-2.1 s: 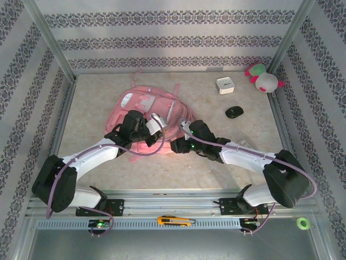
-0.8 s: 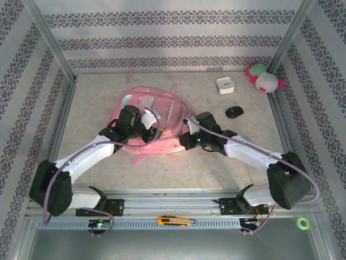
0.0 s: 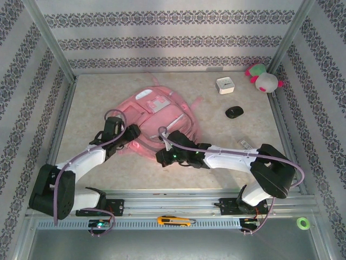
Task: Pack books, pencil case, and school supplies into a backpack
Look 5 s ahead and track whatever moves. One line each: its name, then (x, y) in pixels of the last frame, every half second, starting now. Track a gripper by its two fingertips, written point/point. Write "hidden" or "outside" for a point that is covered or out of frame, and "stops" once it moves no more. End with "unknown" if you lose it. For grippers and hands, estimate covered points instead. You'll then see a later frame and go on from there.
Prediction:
pink backpack: (156, 123) (160, 122) (160, 122) (159, 122) (159, 124) (158, 125) (158, 127) (155, 130) (154, 131) (151, 134) (150, 135)
robot's left gripper: (131, 133)/(139, 129) (142, 124)/(149, 134) (156, 143)/(156, 151) (154, 142)/(154, 142) (152, 138)/(154, 149) (171, 142)/(172, 148) (152, 144)/(152, 144) (167, 142)/(168, 155) (164, 144)/(165, 145) (150, 141)/(152, 152) (160, 147)/(161, 153)
robot's right gripper: (155, 157)/(155, 157) (160, 152)/(160, 152) (160, 152)/(160, 152) (174, 145)/(174, 145) (177, 147)/(177, 147) (178, 147)/(178, 147) (180, 146)/(180, 146) (174, 151)/(174, 151) (175, 149)/(175, 149) (167, 152)/(167, 152) (167, 153)/(167, 153)

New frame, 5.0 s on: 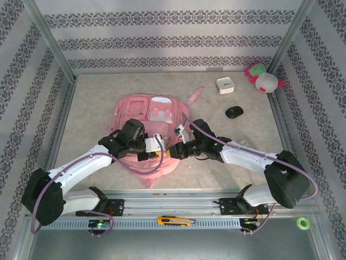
robot's left gripper: (160, 147)/(161, 153) (159, 149)/(159, 149) (169, 144)/(171, 159) (169, 149)/(169, 150) (164, 154)/(164, 154) (164, 153)/(164, 153) (156, 138)/(161, 155) (146, 139)/(147, 154) (149, 147)/(149, 147) (150, 146)/(150, 146) (151, 145)/(151, 145)
robot's right gripper: (167, 153)/(167, 153) (180, 141)/(180, 141) (174, 148)/(174, 148) (174, 146)/(174, 146) (178, 136)/(178, 136) (178, 135)/(178, 135) (184, 127)/(191, 127) (187, 142)/(193, 135) (185, 147)/(189, 139) (175, 138)/(178, 129) (171, 142)/(171, 135)

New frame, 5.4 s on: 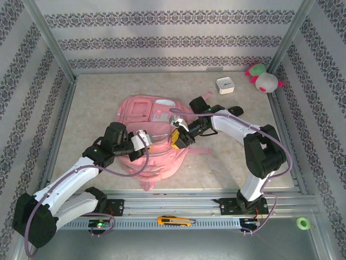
pink backpack: (154, 137) (154, 137) (154, 136) (155, 135) (157, 134) (157, 134) (158, 132) (161, 131) (162, 130) (160, 130) (157, 132)
robot's left gripper: (152, 145)/(152, 145) (152, 145)/(152, 145) (153, 142)/(153, 142) (156, 139)/(156, 139) (159, 137)/(160, 138) (160, 137)/(160, 138) (167, 137)/(169, 138) (134, 109)/(145, 110) (138, 124)/(145, 122) (139, 134)/(139, 134) (138, 135)/(138, 135)
robot's right gripper: (171, 146)/(171, 141) (170, 142)/(170, 141) (171, 138)/(171, 138) (170, 141)/(170, 141) (171, 143)/(173, 141) (173, 142)/(173, 141) (172, 142)/(172, 142) (186, 140)/(186, 140) (186, 140)/(186, 140) (187, 128)/(187, 128) (179, 140)/(179, 140)

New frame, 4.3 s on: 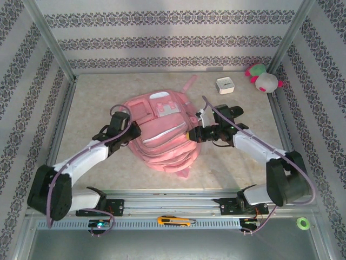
robot's left gripper: (140, 129)/(140, 129) (139, 135)/(139, 135) (138, 134)/(138, 134) (146, 137)/(146, 137) (157, 132)/(164, 142) (158, 134)/(158, 148) (160, 137)/(160, 138) (161, 134)/(163, 137) (155, 122)/(160, 137) (162, 125)/(164, 136) (166, 132)/(166, 132)
robot's right gripper: (187, 135)/(187, 135) (184, 133)/(184, 133) (174, 145)/(174, 145) (183, 126)/(183, 126) (184, 126)/(184, 126) (185, 129)/(185, 129) (186, 127)/(186, 127) (174, 141)/(174, 141) (185, 136)/(185, 136) (186, 135)/(186, 135) (186, 132)/(186, 132)

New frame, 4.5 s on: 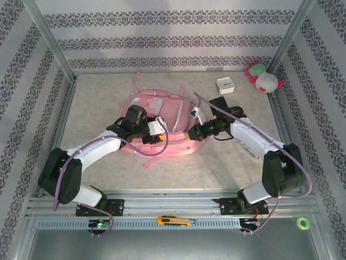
pink backpack: (161, 123) (160, 125) (159, 126) (158, 128) (158, 128) (157, 129) (151, 132) (153, 132) (159, 130) stops
robot's left gripper: (162, 125)/(164, 136) (166, 132)/(166, 132) (167, 131)/(167, 131) (165, 126)/(169, 131) (140, 125)/(150, 127) (125, 145)/(135, 142) (123, 121)/(133, 117) (119, 132)/(129, 126) (125, 132)/(134, 126) (118, 112)/(129, 109) (122, 130)/(133, 129)
robot's right gripper: (186, 135)/(186, 135) (186, 132)/(186, 132) (174, 134)/(174, 134) (168, 135)/(174, 134) (189, 117)/(195, 119) (178, 131)/(182, 133) (148, 152)/(154, 152) (168, 141)/(175, 143) (164, 153)/(170, 154) (167, 146)/(175, 147) (228, 135)/(242, 132)

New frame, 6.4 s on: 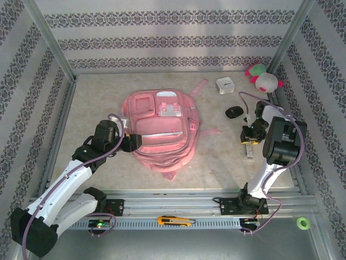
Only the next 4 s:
slim white labelled case: (249, 148) (229, 144) (210, 141) (190, 139) (170, 136) (165, 134) (163, 131) hidden hidden
robot's left gripper: (131, 137)/(142, 138) (150, 135)/(154, 148) (157, 131)/(160, 143) (160, 129)/(160, 129) (160, 118)/(160, 118) (159, 117)/(159, 117) (159, 116)/(159, 116) (158, 120)/(158, 120) (157, 119)/(157, 119)
robot's right gripper: (244, 142)/(249, 142) (228, 127)/(233, 126) (219, 132)/(224, 131) (206, 136)/(210, 134) (168, 140)/(169, 133) (163, 131)/(162, 125) (164, 132)/(162, 120) (170, 143)/(171, 132) (156, 143)/(164, 140)

